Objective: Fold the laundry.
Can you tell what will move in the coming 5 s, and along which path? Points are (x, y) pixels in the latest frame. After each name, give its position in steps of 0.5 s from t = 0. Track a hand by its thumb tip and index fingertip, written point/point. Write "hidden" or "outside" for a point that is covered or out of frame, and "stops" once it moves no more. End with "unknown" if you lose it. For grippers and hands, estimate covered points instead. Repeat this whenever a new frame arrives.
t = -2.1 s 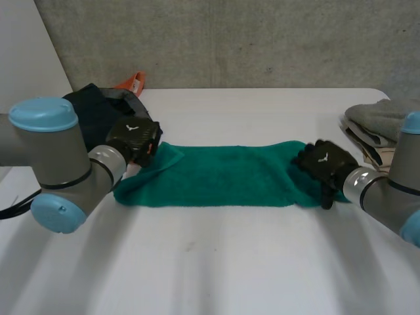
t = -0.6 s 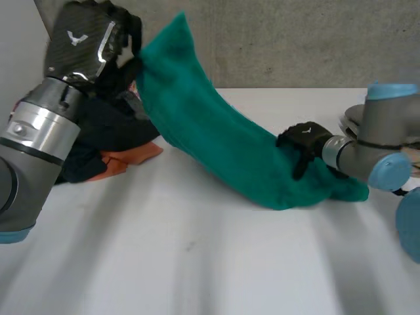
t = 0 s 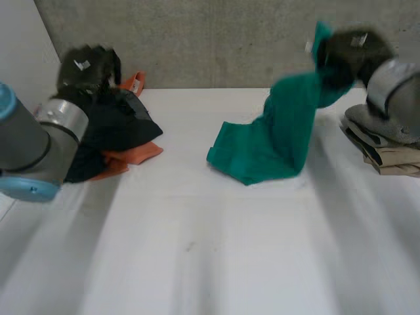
green towel: (278, 126) (271, 144) (261, 142) (238, 149) (232, 183) (233, 188) (235, 190) (238, 192) (241, 184) (282, 62) (282, 131)
left black-gloved robot hand: (112, 94)/(118, 81) (177, 132)/(182, 116) (212, 127)/(214, 109) (176, 150)/(181, 131) (159, 224)/(168, 192) (146, 232)/(155, 200) (137, 235)/(148, 205) (123, 240)/(141, 207) (140, 228)/(148, 205) outside (159, 167)/(168, 118)
right black-gloved robot hand: (325, 80)/(319, 66) (307, 76)/(300, 59) (301, 59)/(294, 41) (314, 132)/(303, 114) (328, 200)/(301, 165) (314, 195)/(289, 169) (315, 196)/(297, 185) (342, 205)/(326, 195) (344, 192)/(331, 180) outside (316, 98)/(308, 80)

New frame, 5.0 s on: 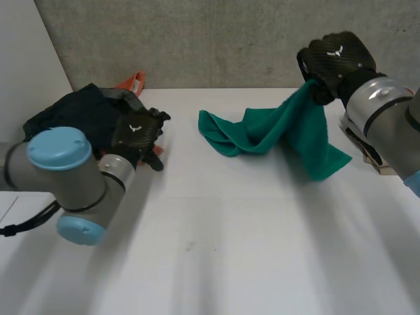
green towel: (282, 131) (277, 138) (270, 164) (268, 182) (269, 164) (243, 34) (228, 94) (213, 153) (210, 164) (210, 164) (218, 157)
left black-gloved robot hand: (159, 167)/(168, 118) (197, 165)/(207, 116) (156, 130)/(156, 117) (145, 171)/(161, 118) (196, 163)/(204, 143) (117, 13)/(121, 3) (111, 101)/(117, 83) (104, 189)/(113, 163) (99, 197)/(105, 182) (95, 187)/(102, 172) (92, 160)/(100, 145)
right black-gloved robot hand: (316, 98)/(308, 80) (266, 30)/(256, 12) (323, 54)/(315, 38) (322, 113)/(313, 99) (312, 64)/(307, 49) outside outside (307, 210)/(295, 190) (316, 210)/(304, 188) (323, 207)/(313, 188) (328, 173)/(321, 161)

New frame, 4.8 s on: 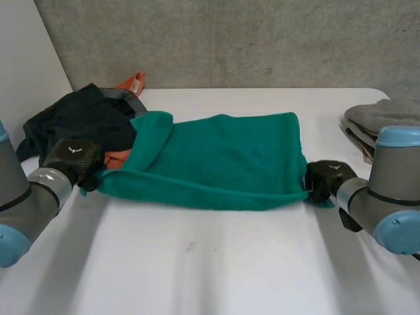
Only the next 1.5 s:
green towel: (210, 164) (231, 145) (239, 141) (230, 159)
left black-gloved robot hand: (94, 186)/(101, 171) (89, 121)/(98, 104) (89, 111)/(99, 93) (95, 185)/(105, 165)
right black-gloved robot hand: (313, 198)/(308, 188) (351, 135)/(341, 121) (373, 120)/(359, 104) (372, 177)/(356, 162)

